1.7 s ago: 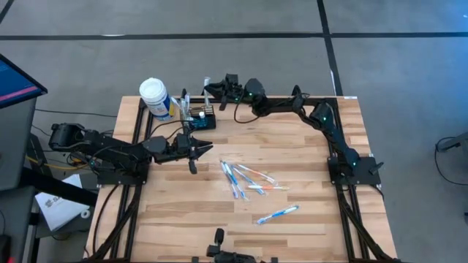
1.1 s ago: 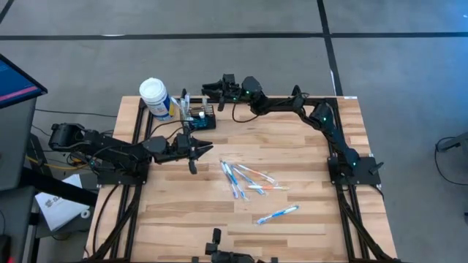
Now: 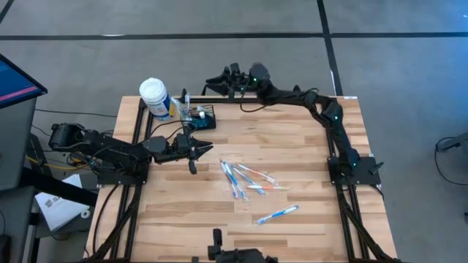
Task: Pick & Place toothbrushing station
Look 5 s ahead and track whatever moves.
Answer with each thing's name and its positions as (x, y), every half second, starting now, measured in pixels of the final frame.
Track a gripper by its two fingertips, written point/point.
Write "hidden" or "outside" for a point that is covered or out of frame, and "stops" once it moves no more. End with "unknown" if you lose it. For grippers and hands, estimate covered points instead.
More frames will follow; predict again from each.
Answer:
wrapped orange toothbrush: (268, 188) (268, 188) (268, 188) (268, 188) (268, 188) (268, 188) (269, 187) (272, 186) (274, 182) (266, 177) (252, 169)
robot's left gripper: (213, 144)/(213, 146) (213, 144)/(213, 146) (213, 144)/(213, 146) (213, 143)/(213, 145) (213, 143)/(213, 146) (213, 143)/(213, 146) (213, 143)/(213, 146) (213, 144)/(213, 146) (213, 143)/(213, 146) (216, 151)/(216, 153) (230, 163)/(231, 165)
robot's right gripper: (207, 84)/(207, 81) (226, 107)/(226, 104) (250, 133)/(250, 130) (259, 157)/(259, 154) (268, 178)/(268, 174) (278, 187)/(278, 183) (282, 189)/(282, 185) (290, 188)/(290, 184) (287, 185)/(287, 185) (274, 182)/(274, 181) (255, 175)/(255, 174)

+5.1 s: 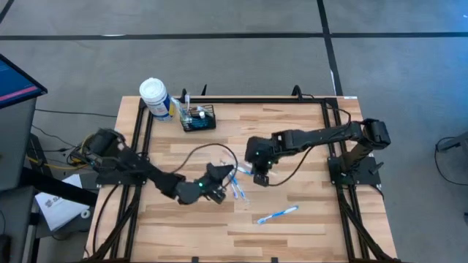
wrapped orange toothbrush: (249, 167) (235, 161) (235, 163) (234, 164) (233, 163) (229, 159) (222, 150) (212, 133) (208, 121) (207, 112) (206, 104)
robot's left gripper: (233, 165)/(233, 166) (235, 165)/(234, 167) (238, 169)/(236, 170) (238, 169)/(237, 169) (237, 168)/(237, 168) (236, 164)/(236, 164) (231, 153)/(231, 153) (215, 131)/(215, 131) (209, 114)/(209, 114) (211, 106)/(211, 106) (207, 99)/(207, 99)
robot's right gripper: (252, 173)/(252, 173) (241, 174)/(241, 174) (239, 176)/(239, 175) (239, 176)/(239, 176) (239, 179)/(239, 177) (243, 175)/(243, 171) (249, 168)/(249, 164) (250, 167)/(250, 162) (250, 175)/(249, 171) stops

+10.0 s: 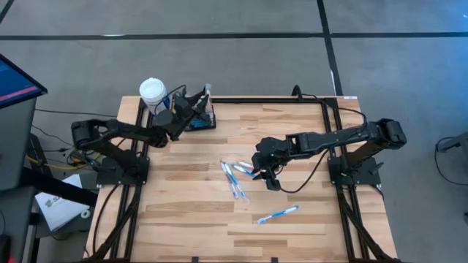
wrapped blue toothbrush: (278, 214) (278, 214) (278, 214) (278, 214) (278, 214) (278, 214) (278, 214) (275, 213) (265, 190) (247, 168) (235, 161)
robot's left gripper: (204, 92)/(209, 95) (216, 112)/(219, 116) (222, 130)/(224, 135) (223, 133)/(224, 138) (223, 133)/(225, 138) (223, 134)/(225, 139) (223, 134)/(225, 139) (223, 134)/(225, 139) (223, 134)/(225, 139) (223, 135)/(225, 140) (225, 140)/(226, 146)
robot's right gripper: (253, 179)/(252, 175) (261, 179)/(260, 175) (271, 187)/(271, 182) (273, 210)/(272, 205) (269, 217)/(268, 212) (268, 220)/(268, 215) (268, 221)/(268, 216) (267, 215)/(267, 215) (258, 189)/(258, 189) (245, 164)/(245, 164) (232, 159)/(232, 159)

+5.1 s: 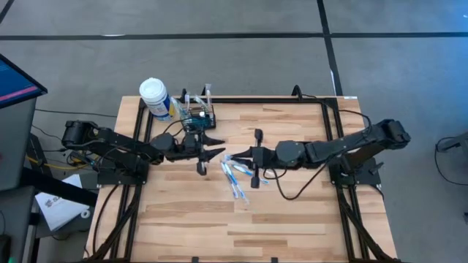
wrapped blue toothbrush: (233, 160) (227, 159) (226, 158) (225, 157) (225, 157) (225, 157) (224, 156) (218, 147) (206, 128) (202, 112) (203, 104)
robot's left gripper: (225, 142)/(225, 148) (225, 147)/(225, 153) (224, 154)/(223, 160) (224, 155)/(223, 161) (230, 156)/(229, 162) (230, 155)/(230, 159) (230, 155)/(230, 155) (224, 145)/(224, 146) (209, 125)/(209, 126) (206, 109)/(206, 110) (204, 101)/(205, 101)
robot's right gripper: (231, 158)/(231, 158) (224, 157)/(224, 157) (224, 156)/(224, 156) (224, 155)/(224, 155) (223, 154)/(223, 154) (223, 154)/(223, 154) (223, 156)/(223, 152) (232, 154)/(233, 142) (238, 156)/(239, 146) (238, 157)/(238, 148) (239, 157)/(239, 150)

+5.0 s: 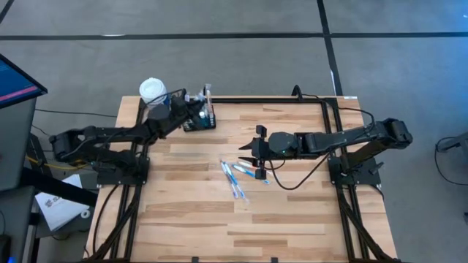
robot's left gripper: (204, 101)/(205, 101) (207, 101)/(207, 101) (208, 101)/(209, 101) (208, 103)/(209, 103) (206, 106)/(207, 106) (206, 106)/(207, 106) (205, 105)/(207, 107) (204, 104)/(208, 107) (204, 102)/(208, 106) (214, 123)/(217, 129) (218, 140)/(219, 147)
robot's right gripper: (239, 157)/(239, 150) (239, 157)/(239, 150) (239, 158)/(240, 151) (240, 158)/(240, 151) (240, 158)/(240, 150) (239, 157)/(239, 150) (239, 157)/(239, 150) (239, 157)/(240, 150) (248, 163)/(248, 156) (262, 176)/(262, 170) (266, 184)/(267, 177)

